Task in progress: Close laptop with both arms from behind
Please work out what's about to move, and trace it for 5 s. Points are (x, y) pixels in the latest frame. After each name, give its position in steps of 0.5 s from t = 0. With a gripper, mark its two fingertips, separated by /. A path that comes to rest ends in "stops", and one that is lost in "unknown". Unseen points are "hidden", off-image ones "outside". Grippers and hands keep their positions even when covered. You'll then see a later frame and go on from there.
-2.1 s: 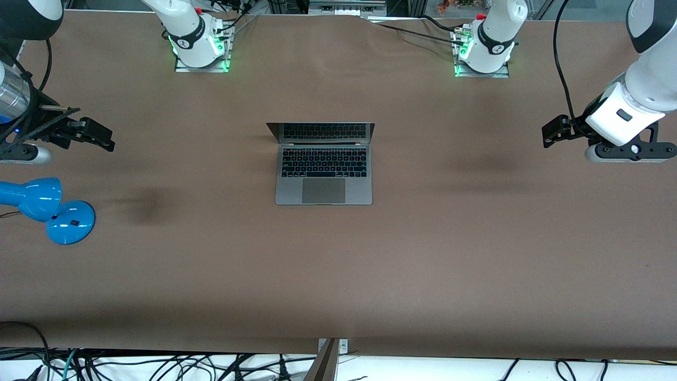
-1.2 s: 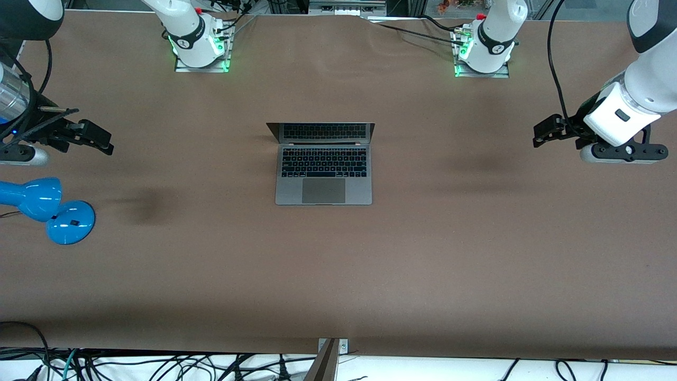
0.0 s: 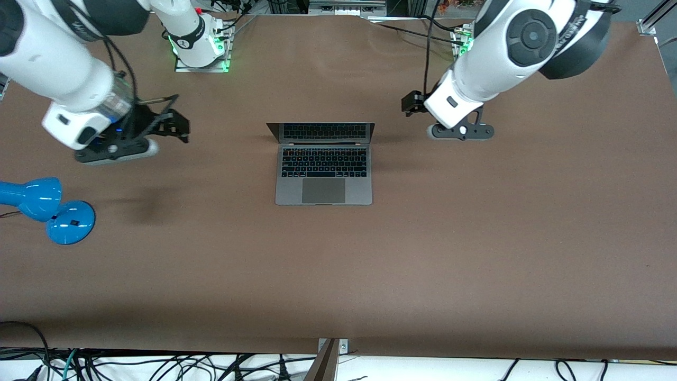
robot's left gripper: (409, 113)/(444, 114) (388, 111)/(414, 109) (388, 108)/(389, 108) (373, 115)/(373, 114) (363, 121)/(363, 121) (363, 127)/(363, 127) (363, 136)/(363, 136) (363, 145)/(363, 145) (363, 156)/(363, 156) (365, 165)/(365, 164) (365, 175)/(365, 175)
robot's right gripper: (146, 146)/(184, 140) (213, 132)/(242, 130) (257, 115)/(266, 115) (272, 109)/(273, 109) (272, 110)/(273, 110) (275, 112)/(275, 112) (278, 123)/(279, 123) (280, 136)/(281, 136) (278, 148)/(279, 148) (279, 158)/(280, 158) (279, 167)/(280, 167)

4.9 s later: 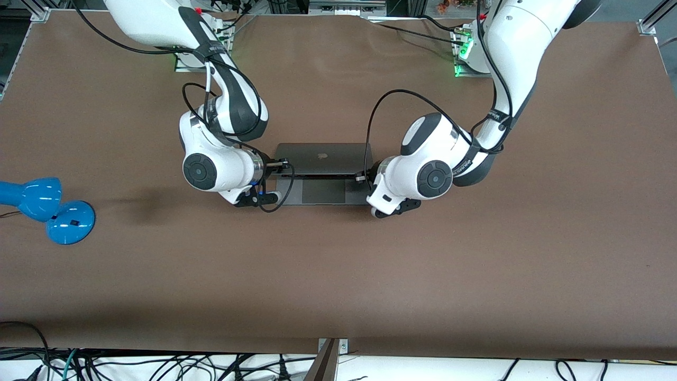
robot's left gripper: (365, 172)/(365, 172) (365, 180)/(366, 180) (369, 183)/(369, 182) (368, 190)/(368, 190) (368, 196)/(368, 196) (368, 196)/(368, 196) (367, 197)/(369, 197) (386, 192)/(408, 188) (426, 170)/(461, 166) (494, 141)/(534, 142) (538, 119)/(581, 123)
robot's right gripper: (280, 164)/(280, 164) (278, 173)/(278, 173) (279, 183)/(279, 183) (279, 187)/(280, 187) (280, 192)/(281, 192) (280, 195)/(280, 195) (277, 195)/(282, 194) (232, 197)/(259, 191) (153, 183)/(192, 179) (102, 174)/(145, 174) (77, 155)/(120, 157)

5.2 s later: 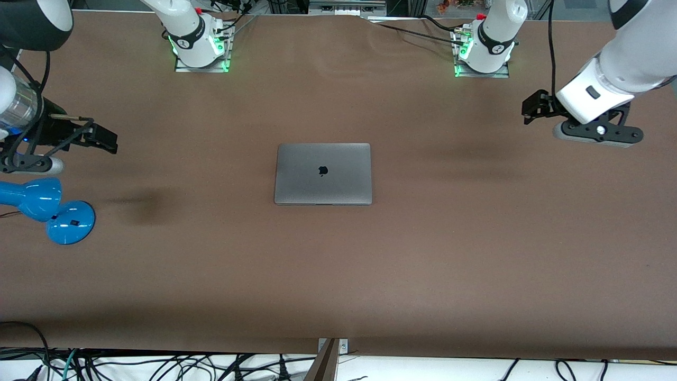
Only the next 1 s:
robot's left gripper: (527, 120)/(570, 125) (527, 115)/(568, 120) (546, 119)/(588, 121)

